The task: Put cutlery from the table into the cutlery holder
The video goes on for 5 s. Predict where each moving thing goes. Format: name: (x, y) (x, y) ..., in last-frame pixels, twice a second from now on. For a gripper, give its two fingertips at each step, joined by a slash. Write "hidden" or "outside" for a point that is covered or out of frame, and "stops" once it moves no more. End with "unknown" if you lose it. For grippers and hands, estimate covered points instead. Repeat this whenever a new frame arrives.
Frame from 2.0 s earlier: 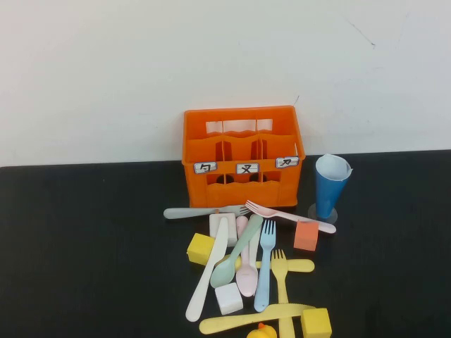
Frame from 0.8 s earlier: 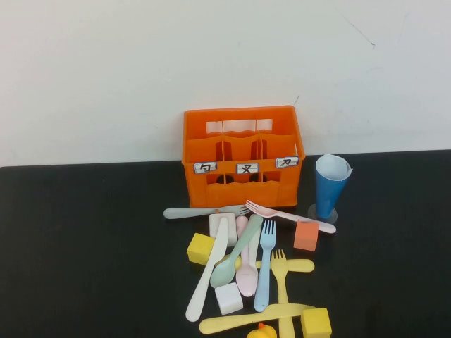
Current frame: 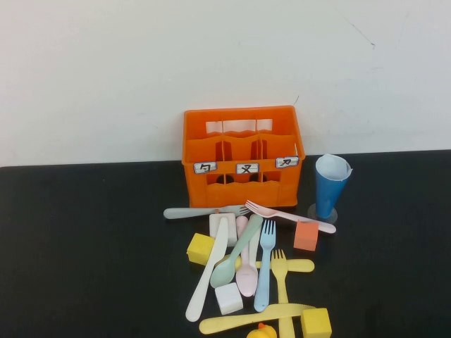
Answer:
robot's left gripper: outside outside outside outside outside outside outside outside outside outside (23, 273)/(23, 273)

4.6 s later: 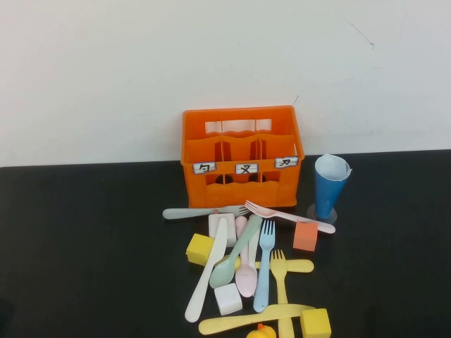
white plastic knife: (208, 271) (208, 271) (208, 271) (208, 271) (208, 271) (208, 271) (207, 271) (204, 253) (196, 165) (212, 101) (261, 83)
robot's left gripper: outside (33, 254)/(33, 254) (133, 241)/(133, 241) (168, 265)/(191, 278) (174, 267)/(194, 276) (187, 277)/(205, 286) (189, 282)/(207, 290) (191, 278)/(197, 281) (187, 195)/(194, 198) (213, 119)/(222, 123) (267, 102)/(274, 104)

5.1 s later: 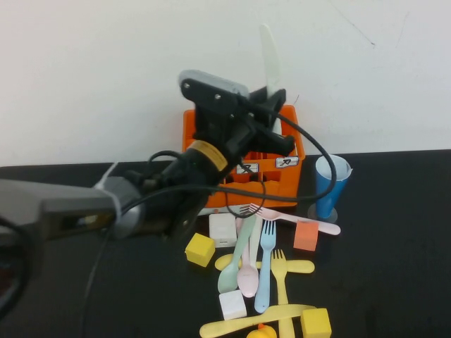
white plastic knife: (272, 81) (279, 105) (285, 129) (290, 148) stops
robot's left gripper: (275, 106)/(282, 108) (281, 135)/(287, 137) (271, 143)/(289, 149) (260, 121)/(265, 123) (184, 165)/(184, 166) (103, 210)/(103, 210) (123, 285)/(123, 285) (172, 259)/(172, 259) (155, 237)/(155, 237) (52, 269)/(52, 269) outside

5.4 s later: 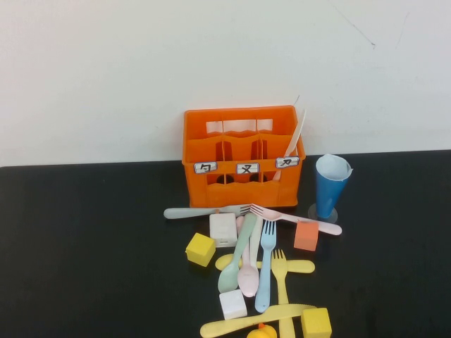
robot's right gripper: outside outside outside outside outside outside outside (341, 262)/(341, 254) (282, 299)/(272, 274) (270, 313)/(261, 290) (259, 324)/(253, 301)

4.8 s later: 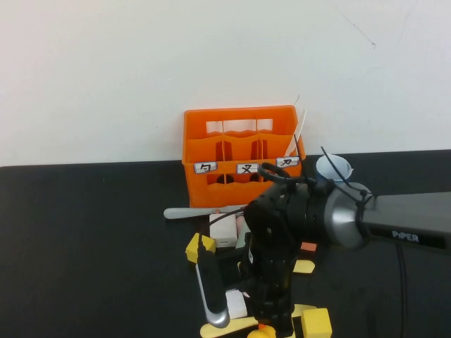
yellow plastic knife: (255, 320) (256, 323) (256, 325) (248, 305) (258, 217) (280, 84) (277, 99) (282, 129) (285, 146) stops
white cube: (233, 305) (230, 306) (228, 307) (220, 304) (217, 302) stops
robot's right gripper: (268, 323)/(260, 300) (256, 331)/(251, 307) outside/(252, 322) (254, 336)/(253, 327) (208, 238)/(214, 231) (274, 88)/(284, 86) (273, 90)/(281, 87) (260, 103)/(282, 97) (322, 72)/(326, 71) (406, 119)/(406, 118) outside

